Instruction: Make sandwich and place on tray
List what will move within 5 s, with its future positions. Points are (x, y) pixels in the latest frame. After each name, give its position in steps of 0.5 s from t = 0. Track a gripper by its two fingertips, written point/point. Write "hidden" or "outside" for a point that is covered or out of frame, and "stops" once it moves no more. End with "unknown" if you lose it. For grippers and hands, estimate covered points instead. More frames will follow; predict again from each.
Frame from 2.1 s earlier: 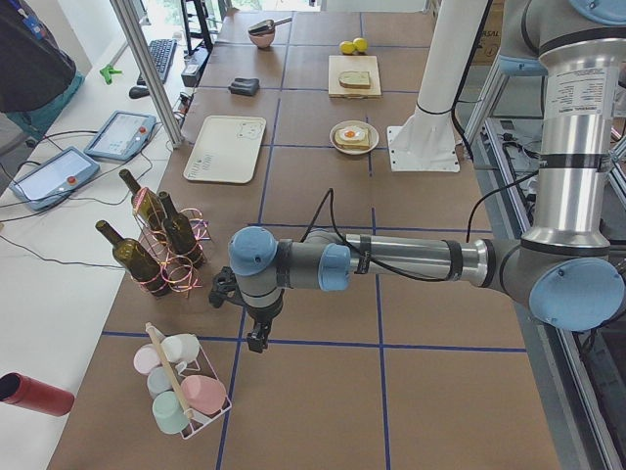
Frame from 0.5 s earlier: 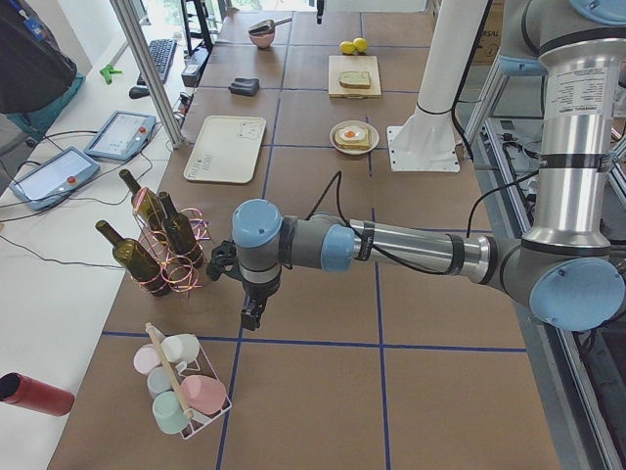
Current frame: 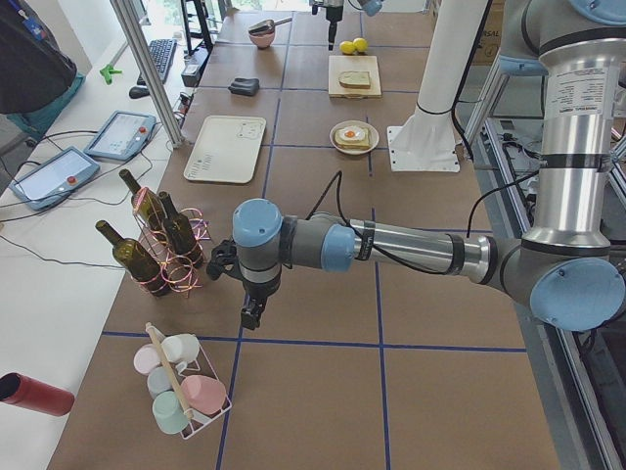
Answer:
plain bread slice: (355, 79) (355, 79) (355, 79) (355, 79) (355, 80) (355, 80) (355, 81) (353, 77) (352, 84) (353, 100) (355, 116)
robot's right gripper: (331, 51)/(333, 45) (348, 74)/(348, 66) (353, 74)/(353, 67) (353, 76)/(353, 70) (352, 78)/(352, 72) (352, 78)/(352, 75) (352, 76)/(352, 75) (351, 70)/(351, 69) (345, 67)/(345, 67) (339, 80)/(339, 80) (348, 106)/(348, 106)

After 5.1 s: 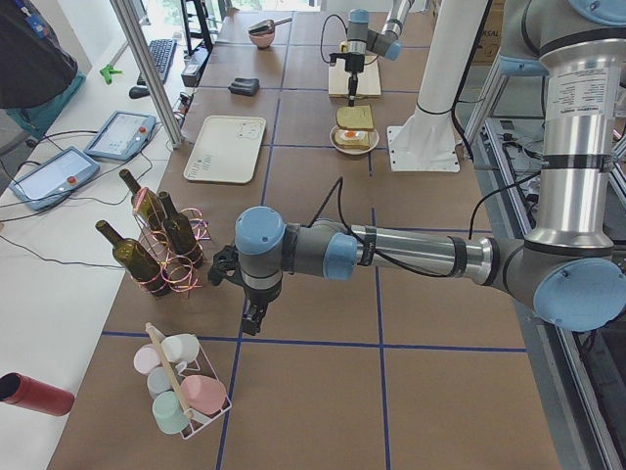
plain bread slice: (355, 118) (356, 124) (357, 129) (357, 131) (357, 131) (357, 131) (357, 131) (357, 131) hidden hidden (357, 131)
robot's left gripper: (256, 329)/(272, 297) (256, 329)/(272, 297) (255, 328)/(271, 296) (247, 315)/(261, 283) (247, 263)/(257, 234) (285, 205)/(287, 178) (304, 176)/(304, 151) (319, 157)/(318, 136) (339, 155)/(339, 139) (353, 155)/(353, 145) (356, 155)/(357, 146)
robot's right gripper: (350, 108)/(350, 108) (354, 118)/(354, 118) (353, 121)/(352, 120) (348, 114)/(347, 113) (327, 89)/(329, 88) (319, 76)/(321, 72) (314, 69)/(316, 60) stops

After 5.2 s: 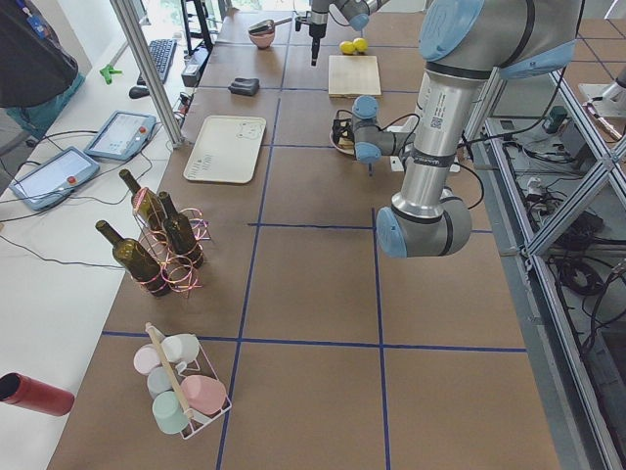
plain bread slice: (357, 131) (357, 131) (357, 130) (356, 130) (351, 127) (344, 124) (338, 120) (315, 119) (291, 120) (279, 122) (263, 123)
round white plate: (354, 138) (354, 138) (354, 137) (354, 136) (349, 134) (342, 130) (336, 126) (313, 125) (290, 125) (278, 128) (262, 129)
bread slice with fried egg: (352, 137) (352, 137) (352, 137) (352, 136) (348, 134) (341, 130) (335, 126) (312, 125) (289, 125) (277, 128) (261, 129)
robot's left gripper: (356, 155)/(356, 146) (356, 156)/(356, 149) (356, 157)/(356, 150) (356, 156)/(356, 151) (356, 152)/(356, 151) (355, 149)/(355, 148) (341, 144)/(341, 143) (315, 141)/(315, 140) (299, 143)/(299, 142) (297, 142)/(297, 141) (287, 139)/(286, 139)

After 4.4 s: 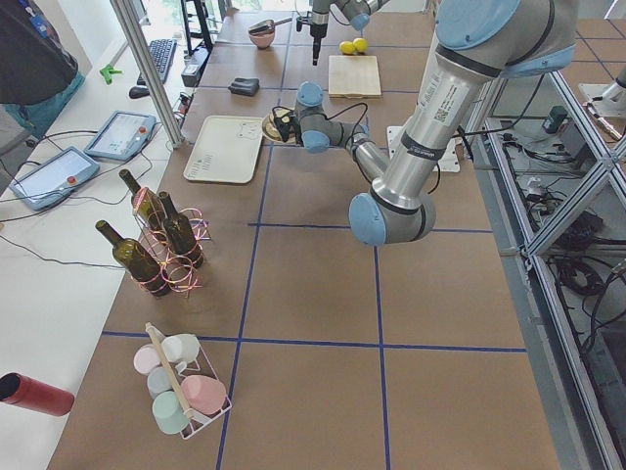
plain bread slice: (283, 121) (267, 123) (251, 124) (235, 127) (227, 132) (222, 136) (221, 140) stops
round white plate: (282, 127) (266, 129) (250, 130) (234, 133) (226, 138) (221, 143) (220, 146) stops
bread slice with fried egg: (281, 127) (265, 129) (249, 130) (233, 133) (225, 138) (220, 143) (220, 146) stops
robot's left gripper: (298, 142)/(297, 142) (290, 140)/(290, 139) (272, 142)/(271, 141) (254, 145)/(253, 144) (246, 150)/(245, 149) (240, 155)/(239, 154) (239, 157)/(239, 156) (243, 159)/(237, 151) (250, 157)/(240, 141) (263, 152)/(253, 131) (257, 170)/(255, 147)
robot's right gripper: (315, 67)/(316, 57) (315, 67)/(317, 57) (315, 67)/(317, 57) (315, 65)/(317, 56) (313, 58)/(315, 50) (313, 58)/(314, 50) (313, 58)/(314, 50) (313, 58)/(314, 50) (312, 57)/(314, 49) (312, 52)/(314, 44) (319, 39)/(319, 29)

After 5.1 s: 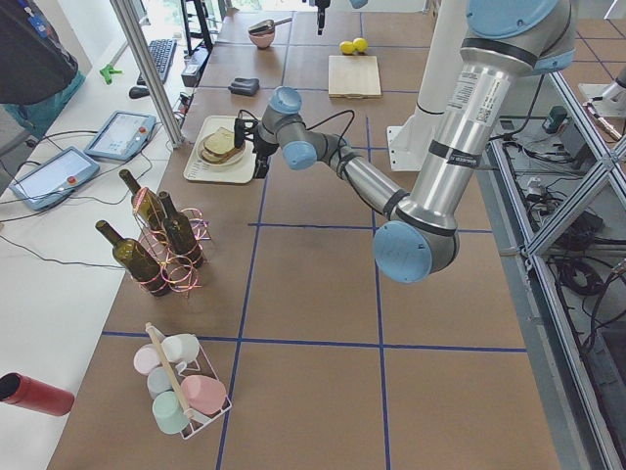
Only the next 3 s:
robot's left gripper: (255, 175)/(255, 152) (228, 203)/(237, 181) (215, 246)/(230, 222) (243, 319)/(257, 288) (262, 336)/(272, 302) stops
robot's right gripper: (320, 36)/(320, 27) (322, 18)/(319, 8) (317, 4)/outside (319, 6)/outside stops

